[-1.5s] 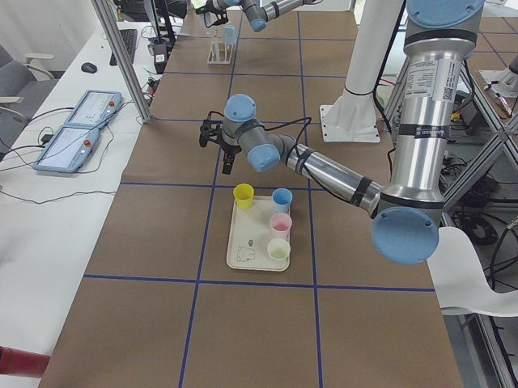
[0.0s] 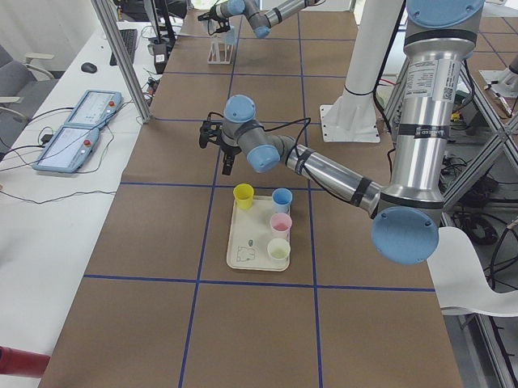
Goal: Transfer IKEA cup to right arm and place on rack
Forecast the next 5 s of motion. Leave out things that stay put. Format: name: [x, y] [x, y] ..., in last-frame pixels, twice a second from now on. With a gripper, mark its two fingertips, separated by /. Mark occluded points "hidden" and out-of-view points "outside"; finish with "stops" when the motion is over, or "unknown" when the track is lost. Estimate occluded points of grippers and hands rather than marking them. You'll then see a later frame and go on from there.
robot's left gripper: [225, 172]/[230, 151] [226, 173]/[230, 151] [226, 173]/[230, 151] [225, 173]/[230, 151] [225, 173]/[230, 151] [226, 172]/[230, 151] [225, 172]/[230, 151] [224, 173]/[228, 151] [216, 181]/[224, 160] [208, 195]/[219, 174] [217, 219]/[229, 197]
robot's right gripper: [207, 17]/[199, 19] [208, 19]/[200, 21] [209, 20]/[200, 23] [210, 20]/[199, 23] [209, 18]/[198, 22] [208, 13]/[196, 15] [209, 1]/[196, 1] [215, 9]/[202, 1] [221, 16]/[208, 3] [226, 25]/[214, 11] [237, 44]/[228, 33]

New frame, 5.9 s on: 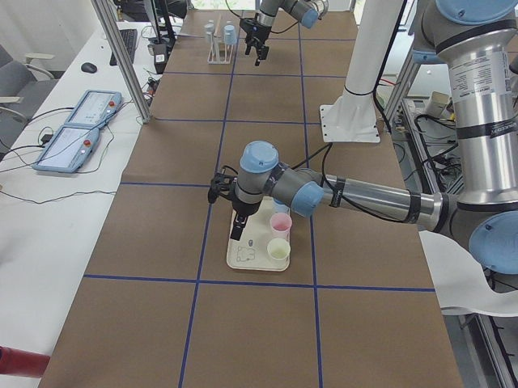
pale cream cup: [278, 250] [278, 250] [278, 250] [278, 250] [278, 250] [278, 250] [278, 250] [272, 239] [249, 203] [227, 166] [215, 131]
robot's left gripper: [234, 236]/[242, 213] [251, 249]/[257, 225] [261, 269]/[266, 246] [272, 274]/[277, 249] [277, 273]/[281, 253] [274, 267]/[276, 255] [276, 259]/[277, 258] [275, 252]/[275, 252] [254, 239]/[254, 238] [222, 186]/[222, 186] [216, 130]/[216, 129]
robot's right gripper: [255, 65]/[246, 55] [260, 70]/[251, 60] [261, 71]/[251, 61] [261, 71]/[251, 61] [261, 71]/[251, 61] [261, 72]/[251, 62] [261, 72]/[251, 62] [260, 72]/[251, 62] [259, 72]/[249, 62] [245, 79]/[233, 70] [233, 79]/[223, 68]

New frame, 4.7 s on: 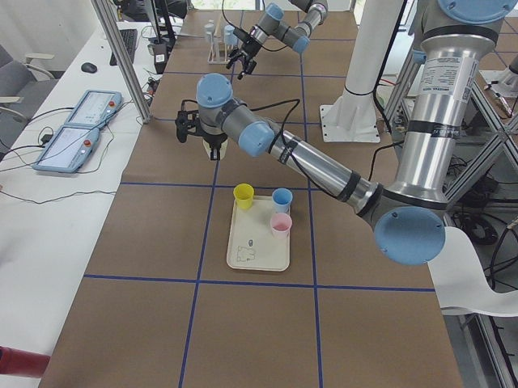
pale cream cup: [215, 148] [215, 115] [225, 101] [236, 91] [246, 81] [247, 81] [248, 81] [249, 82] hidden hidden hidden
robot's left gripper: [216, 158]/[216, 157] [224, 106]/[224, 106] [239, 83]/[239, 83] [240, 80]/[239, 80] stops
robot's right gripper: [239, 79]/[228, 70] [232, 83]/[220, 73] [238, 88]/[224, 77] [245, 89]/[230, 78] [247, 88]/[231, 77] [251, 89]/[235, 78] [253, 89]/[237, 78] [254, 90]/[237, 79] [254, 88]/[238, 78] stops

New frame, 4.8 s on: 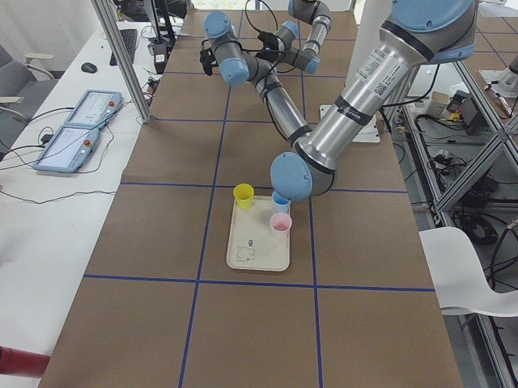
pale cream cup: hidden hidden hidden hidden [236, 53] [231, 42] [220, 22] [210, 2] hidden hidden hidden
robot's left gripper: [241, 79]/[241, 78] [241, 79]/[241, 78] [241, 78]/[240, 76] [235, 84]/[232, 64] [218, 106]/[217, 85] [207, 147]/[212, 126] [208, 159]/[214, 138] [209, 168]/[216, 147] stops
robot's right gripper: [254, 85]/[238, 74] [251, 85]/[238, 76] [249, 83]/[237, 74] [246, 82]/[234, 74] [231, 72]/[221, 62] [220, 47]/[209, 37] [217, 17]/[207, 8] outside outside [204, 0]/outside [207, 7]/[198, 5]

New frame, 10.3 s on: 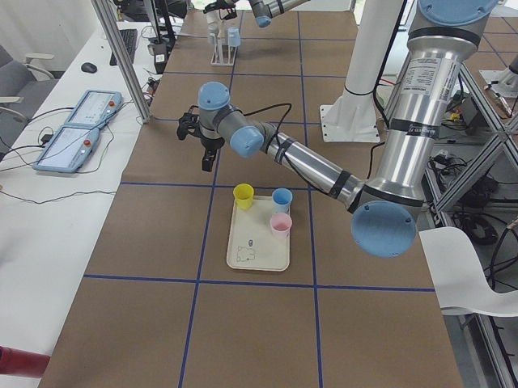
robot's left gripper: [209, 170]/[216, 149] [208, 170]/[216, 150] [208, 170]/[215, 149] [208, 170]/[215, 149] [208, 170]/[215, 149] [208, 170]/[215, 149] [208, 170]/[215, 149] [201, 178]/[210, 157] [204, 205]/[214, 184] [226, 211]/[232, 190] [241, 205]/[244, 184]
robot's right gripper: [211, 11]/[204, 13] [211, 12]/[205, 14] [212, 12]/[205, 15] [211, 12]/[205, 15] [213, 11]/[204, 15] [212, 10]/[203, 14] outside/[199, 0] [218, 2]/outside [227, 14]/[214, 2] [238, 35]/[227, 27] [242, 44]/[230, 37]

